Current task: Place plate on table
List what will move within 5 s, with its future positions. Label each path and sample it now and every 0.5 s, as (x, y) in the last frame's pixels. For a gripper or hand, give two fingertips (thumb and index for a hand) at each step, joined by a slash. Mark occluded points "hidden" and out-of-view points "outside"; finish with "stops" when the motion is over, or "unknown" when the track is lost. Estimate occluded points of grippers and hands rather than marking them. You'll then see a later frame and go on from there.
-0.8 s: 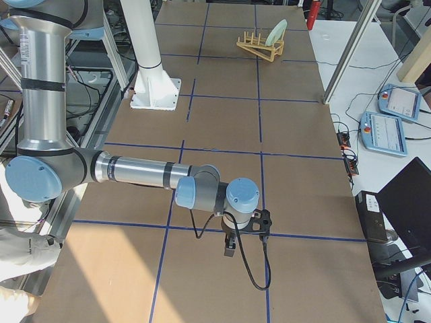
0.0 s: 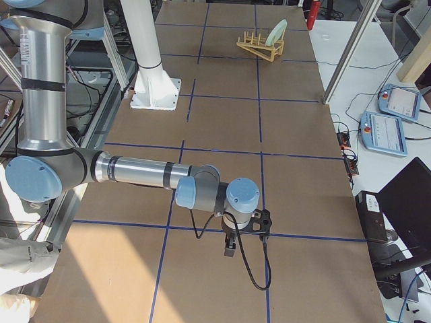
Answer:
pale green plate: (276, 33) (276, 33) (276, 33) (276, 33) (277, 32) (278, 31) (279, 30) (275, 37) (271, 43) (262, 51) (244, 62)
right gripper: outside outside outside outside (279, 18)/(288, 14) (283, 19)/(289, 16) (287, 19)/(289, 19) (283, 29)/(285, 28) (280, 38)/(281, 37) (270, 50)/(271, 49) (250, 68)/(251, 66)
human hand: outside outside outside outside outside outside outside outside outside (15, 221)/(16, 221) (20, 224)/(17, 230)

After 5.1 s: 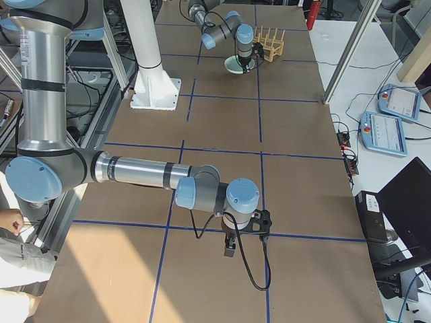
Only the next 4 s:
pale green plate: (239, 65) (235, 69) (231, 73) stops
right gripper: (244, 73)/(245, 71) (240, 78)/(240, 76) (237, 81)/(237, 77) outside outside outside outside outside outside
human hand: (21, 225)/(17, 232) (28, 214)/(26, 222) (36, 204)/(34, 212) outside outside outside outside outside outside

